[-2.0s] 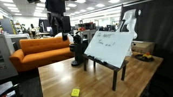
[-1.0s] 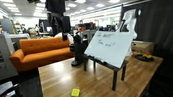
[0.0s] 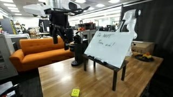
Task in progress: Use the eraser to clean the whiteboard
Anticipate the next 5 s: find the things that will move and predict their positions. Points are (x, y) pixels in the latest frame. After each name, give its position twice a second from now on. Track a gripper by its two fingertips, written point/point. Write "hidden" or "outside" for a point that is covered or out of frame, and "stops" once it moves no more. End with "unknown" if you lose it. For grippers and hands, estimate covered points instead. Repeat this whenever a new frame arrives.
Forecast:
gripper: (67, 49)/(57, 44) (69, 58)/(58, 53) (72, 65)/(59, 61) (76, 70)/(62, 68) (78, 72)/(64, 70) (77, 75)/(62, 72) (76, 87)/(61, 86) (80, 93)/(65, 93) outside (80, 93)/(67, 94) (81, 90)/(68, 92)

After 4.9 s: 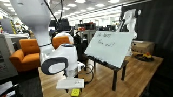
gripper: (81, 90)/(68, 91) (81, 92)/(69, 92) (79, 91)/(68, 91) (80, 90)/(68, 90) (80, 89)/(69, 89) (81, 90)/(69, 90) (80, 91)/(69, 91) (80, 91)/(69, 91) (80, 92)/(71, 92) (79, 92)/(73, 92) (79, 89)/(73, 89)

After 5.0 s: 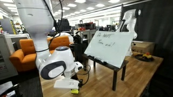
yellow smiley eraser: (75, 90) (76, 83) (77, 76) (77, 69) (79, 64) (85, 59) (93, 53) (98, 49) (100, 48) (98, 49) (100, 48)
gripper: (79, 89)/(73, 89) (77, 84)/(71, 83) (79, 76)/(73, 75) (80, 68)/(75, 68) (82, 63)/(76, 64) (88, 60)/(82, 60) (96, 52)/(90, 52) (101, 48)/(96, 47) (103, 47)/(98, 46) (101, 48)/(96, 47) (103, 47)/(98, 47)

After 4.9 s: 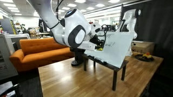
yellow smiley eraser: (100, 48) (101, 50) (101, 50) (101, 50) (101, 50) (102, 49) (104, 47) (106, 46) (107, 45) (107, 44) (102, 44)
gripper: (102, 47)/(97, 47) (105, 48)/(100, 48) (104, 49)/(99, 49) (104, 49)/(99, 49) (104, 49)/(99, 49) (104, 49)/(99, 48) (106, 46)/(101, 46) (108, 46)/(103, 46) (110, 44)/(105, 44) (110, 43)/(105, 43) (104, 43)/(99, 43)

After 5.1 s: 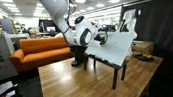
yellow smiley eraser: (102, 44) (99, 44) (98, 42) (101, 39) (103, 39) (102, 41) (99, 43) (98, 43) (103, 41) (110, 41) (111, 43)
gripper: (103, 43)/(99, 43) (100, 43)/(96, 43) (99, 41)/(95, 42) (102, 37)/(98, 38) (104, 38)/(100, 39) (103, 40)/(99, 41) (100, 42)/(96, 43) (99, 43)/(95, 43) (104, 40)/(100, 41) (112, 40)/(107, 41) (114, 41)/(109, 42)

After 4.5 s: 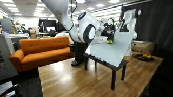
yellow smiley eraser: (110, 41) (111, 43) (112, 45) (109, 45) (107, 44) (104, 43) (104, 41) (104, 39) (104, 36) (103, 37) (103, 38)
gripper: (112, 40)/(107, 41) (114, 41)/(109, 42) (114, 44)/(109, 45) (112, 45)/(108, 46) (108, 43)/(104, 44) (106, 43)/(102, 43) (106, 40)/(101, 41) (105, 38)/(101, 39) (106, 35)/(102, 36) (105, 35)/(101, 36) (105, 37)/(101, 38)

